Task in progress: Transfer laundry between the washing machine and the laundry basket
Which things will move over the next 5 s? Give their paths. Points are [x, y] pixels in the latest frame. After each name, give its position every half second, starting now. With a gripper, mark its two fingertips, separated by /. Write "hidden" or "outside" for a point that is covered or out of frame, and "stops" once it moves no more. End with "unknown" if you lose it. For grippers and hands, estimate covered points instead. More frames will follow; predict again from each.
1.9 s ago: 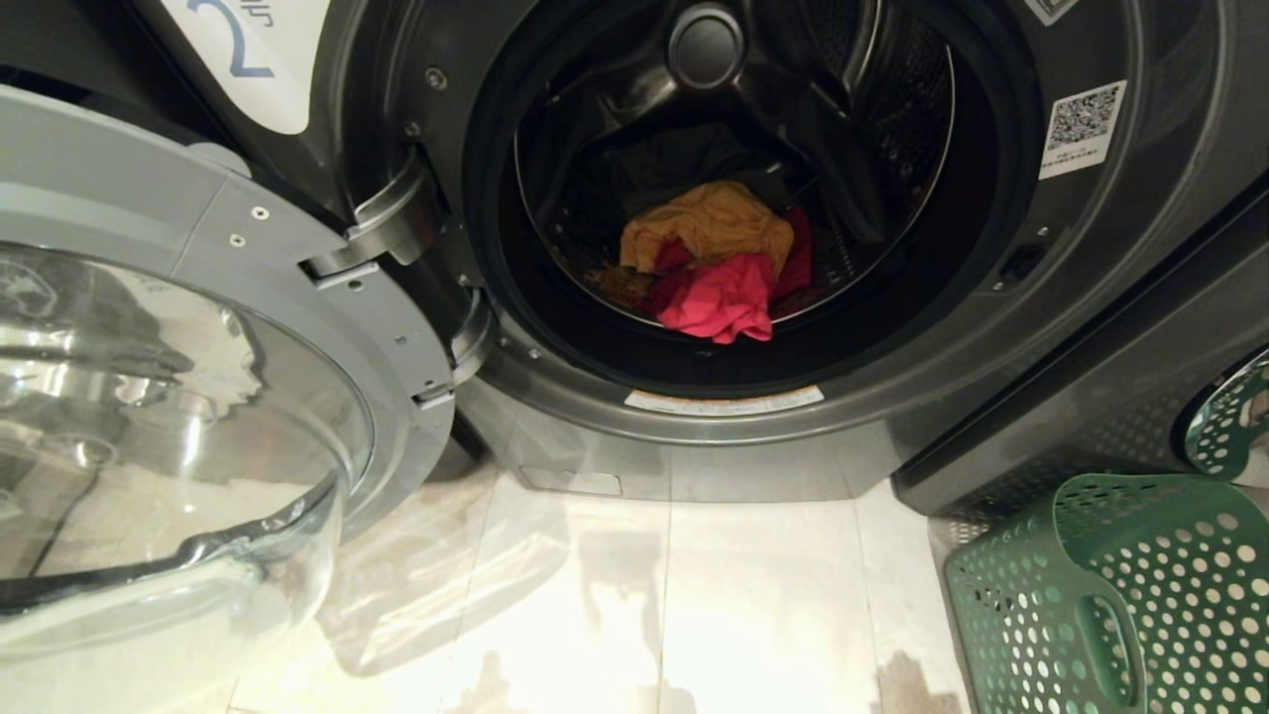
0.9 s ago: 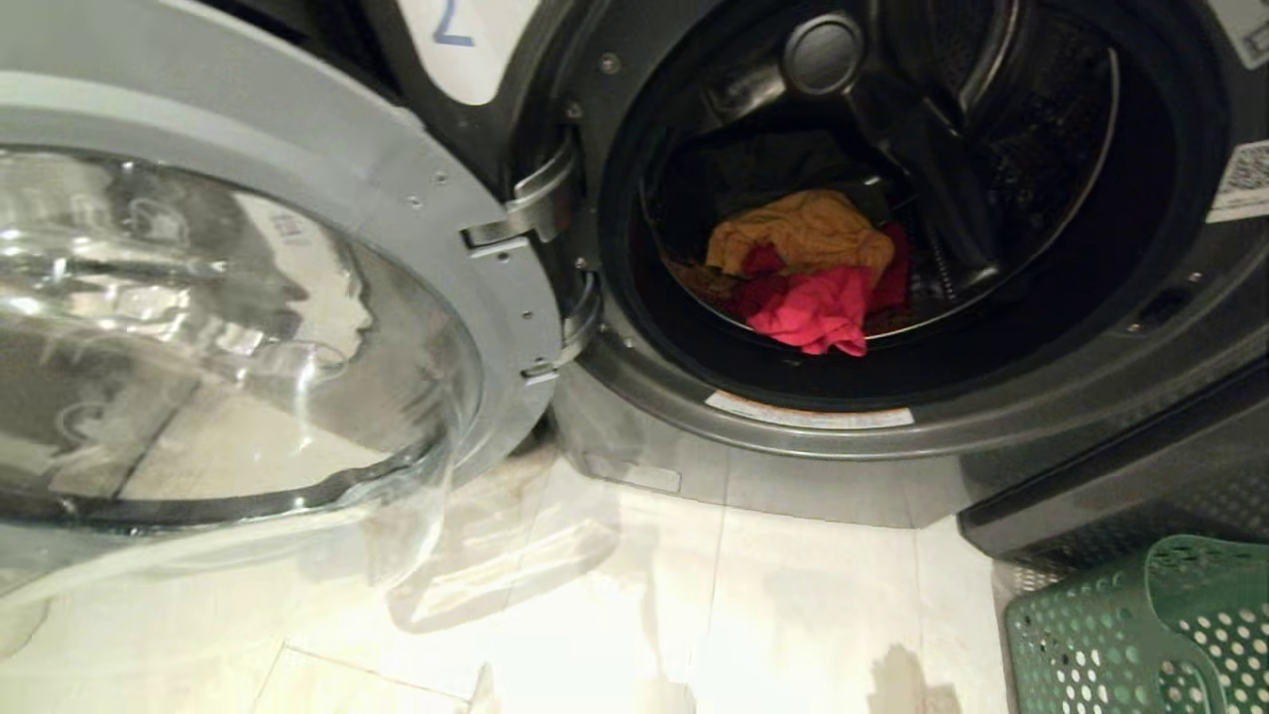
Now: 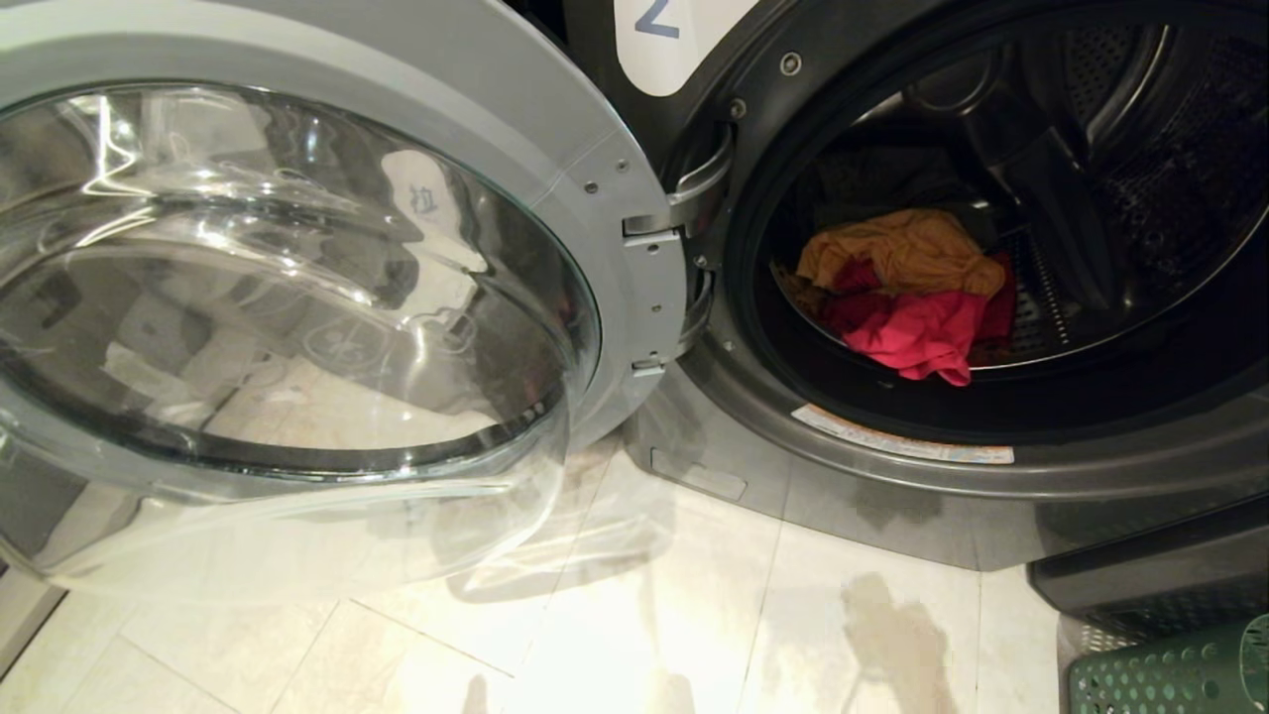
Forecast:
red shirt: [918, 325] [918, 325] [918, 325] [914, 322] [909, 318] [909, 318] [909, 319] [915, 320] [981, 367] [1069, 432] [1090, 407]
yellow shirt: [900, 258] [900, 258] [900, 258] [900, 258] [900, 258] [900, 258] [900, 258] [900, 258] [908, 270] [925, 288] [924, 290]
black robot gripper: outside [989, 545]/[1031, 522] [894, 430]/[934, 405] [869, 379]/[909, 351] [872, 354]/[913, 325] [880, 349]/[913, 326] [890, 347]/[911, 331] [904, 346]/[916, 336] [1037, 411]/[1049, 401] [1243, 524]/[1253, 512] outside

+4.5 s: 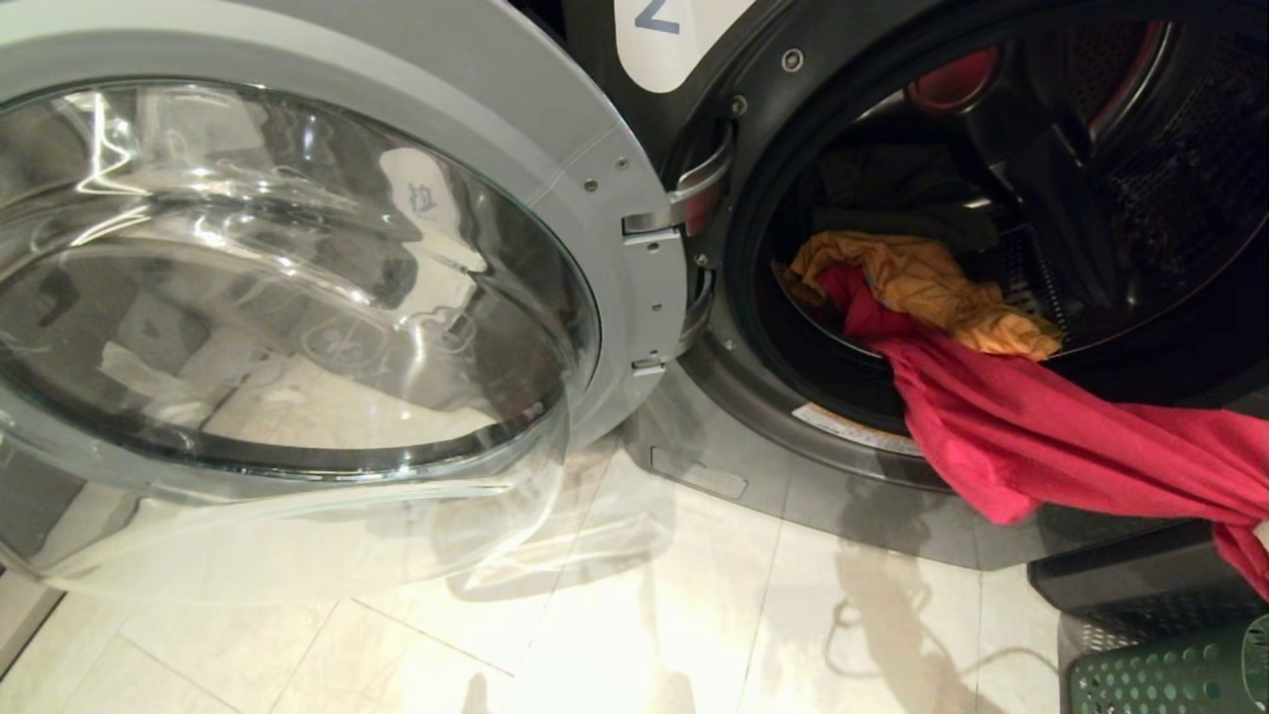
red shirt: [1075, 436] [1091, 405] [1108, 374] [1118, 352] [1120, 394] [1121, 435] [1126, 477] [1136, 518] [1130, 540] [1100, 531] [1080, 535]
yellow shirt: [926, 290] [924, 290] [921, 290] [914, 292] [911, 299] [908, 305] [901, 307] [888, 302] [804, 296] [614, 288] [534, 288]

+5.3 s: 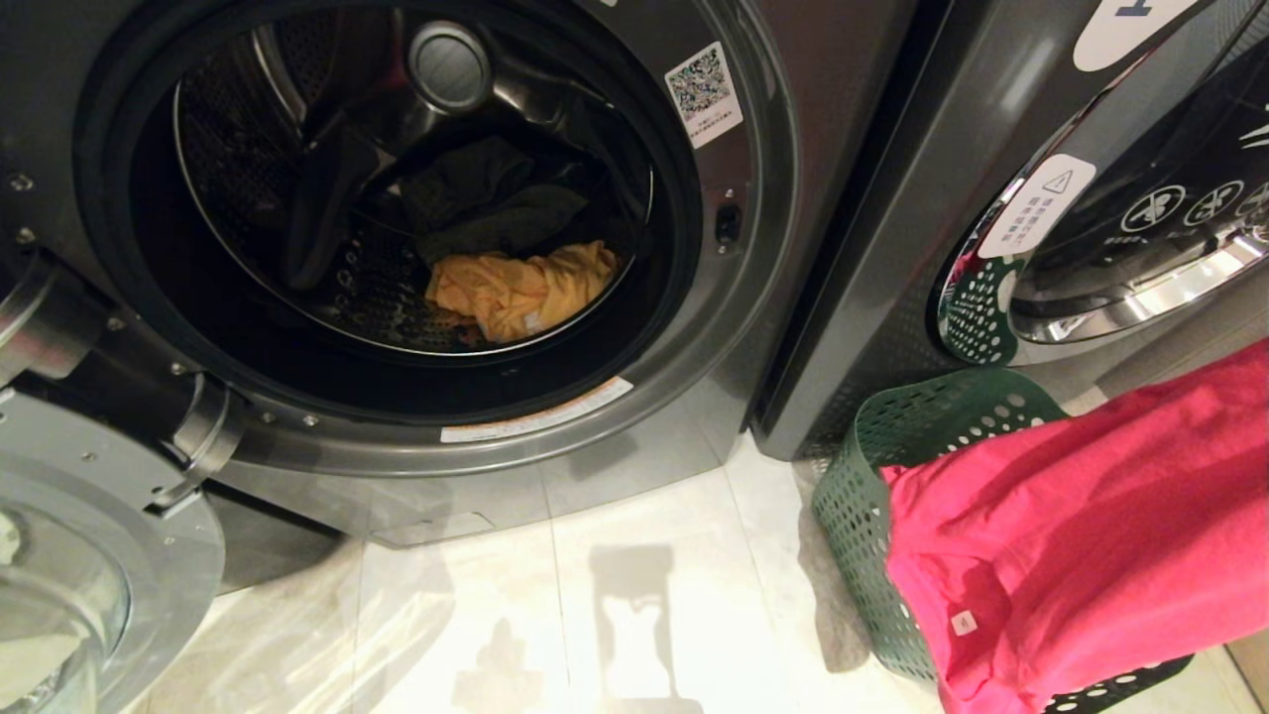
red shirt: [1071, 541] [1074, 523] [1078, 504] [1082, 490] [1107, 557] [1110, 606] [1028, 581] [946, 556] [930, 551] [941, 558] [1004, 597]
yellow shirt: [520, 290] [520, 290] [520, 290] [520, 290] [520, 290] [520, 290] [520, 290] [520, 290] [520, 290] [535, 288] [627, 280]

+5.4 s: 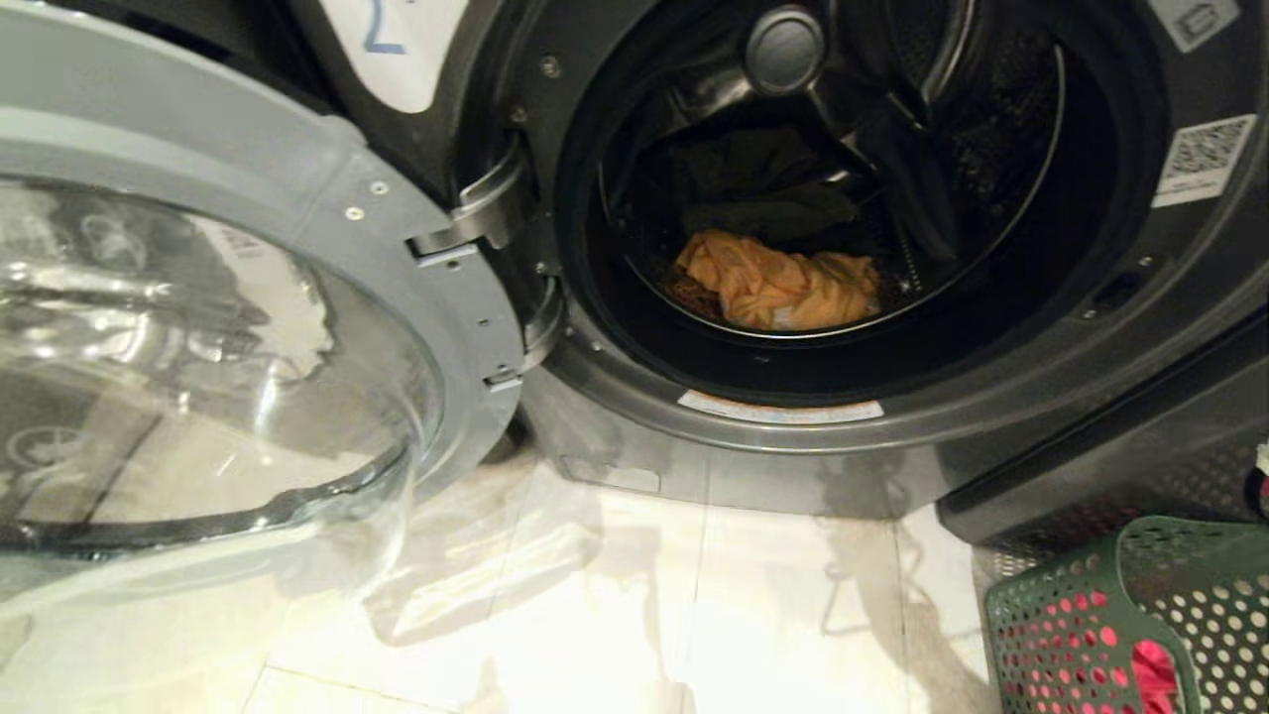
red shirt: [1095, 660] [1164, 696] hidden hidden hidden hidden hidden hidden hidden hidden hidden
yellow shirt: [777, 284] [953, 323] [1011, 343] [1011, 343] [1010, 343] [1002, 340] [999, 340] [994, 338] [979, 331] [971, 326] [968, 324]
black robot gripper: outside [1235, 506]/[1244, 492] [1155, 501]/[1167, 487] [1046, 415]/[1065, 401] [1012, 371]/[1043, 349] [999, 351]/[1042, 322] [992, 335]/[1040, 306] [990, 339]/[1036, 311] [987, 351]/[1024, 327] [984, 346]/[1005, 330] [978, 329]/[991, 321]

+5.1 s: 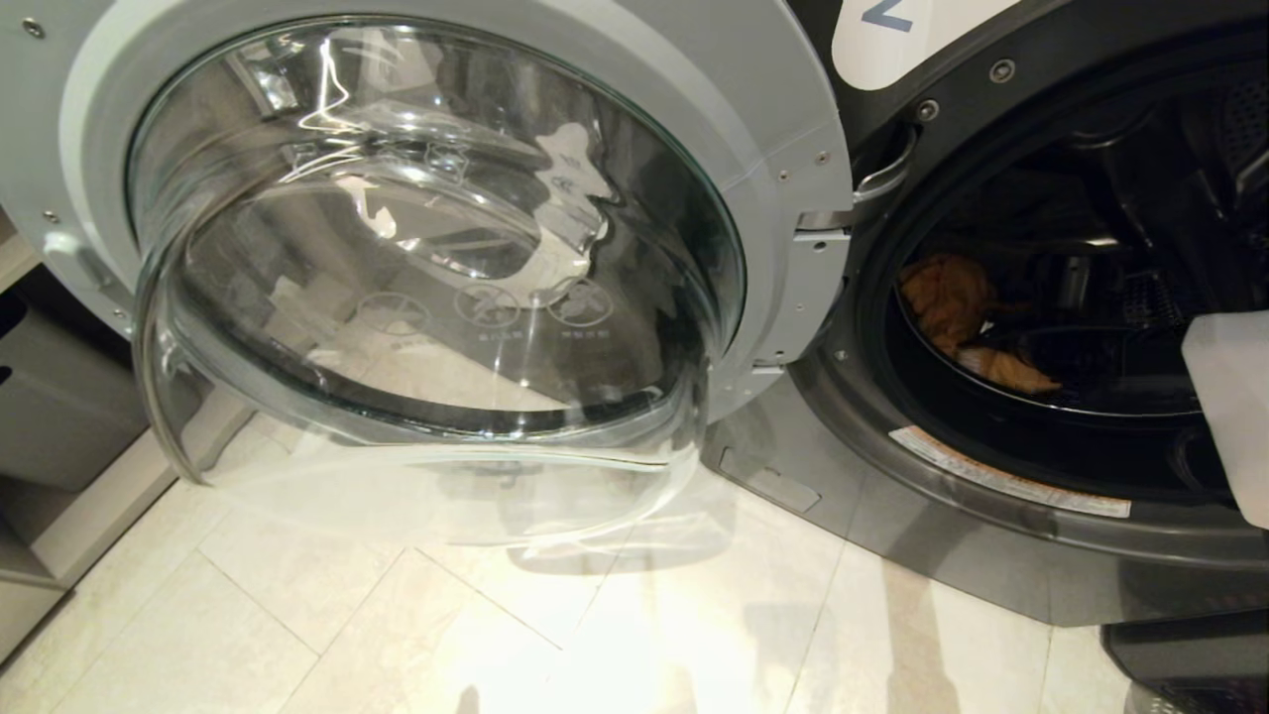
red shirt: hidden hidden hidden hidden hidden hidden hidden hidden hidden [1037, 603] [988, 573]
yellow shirt: [968, 323] [970, 317] [988, 325] [1020, 347] [1101, 392] [1148, 508] [1142, 613] [1138, 634] [1147, 647] [1143, 646] [1128, 626]
black robot gripper: [978, 327]/[989, 319] [968, 290]/[980, 282] [984, 287]/[996, 279] [1020, 306]/[1032, 298] [1161, 357]/[1172, 346] outside outside outside outside outside outside

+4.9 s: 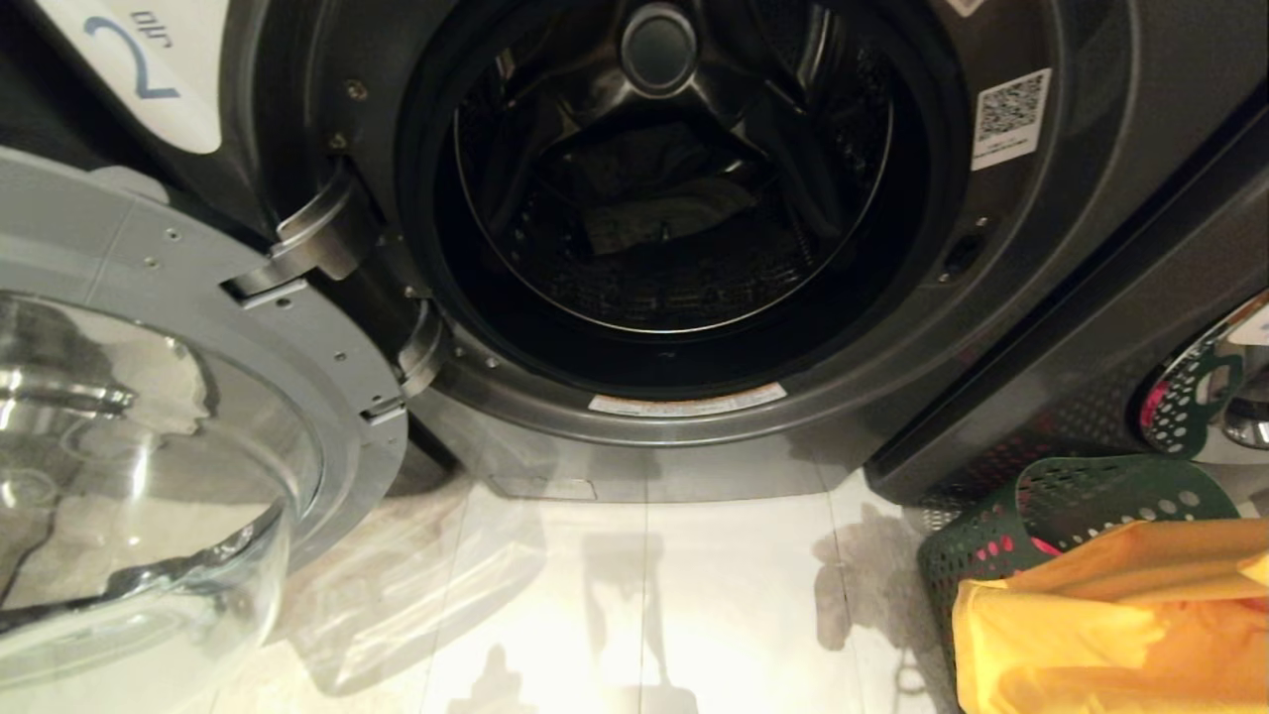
red shirt: [1019, 585] [902, 540] [836, 520] [819, 517] [819, 519] [819, 520] [819, 520] [849, 529] [938, 574] [1064, 656] [1138, 696]
yellow shirt: [1120, 627] [1148, 623] [1175, 624] [1075, 589] [930, 540] [833, 508] [833, 508] [870, 522] [965, 573] [1083, 652] [1158, 698]
black robot gripper: outside outside outside outside outside [1022, 331]/[1057, 314] [1126, 318]/[1149, 297] [1198, 299]/[1214, 284] [1213, 302]/[1226, 286] [1210, 308]/[1223, 293] [1209, 311]/[1221, 296]

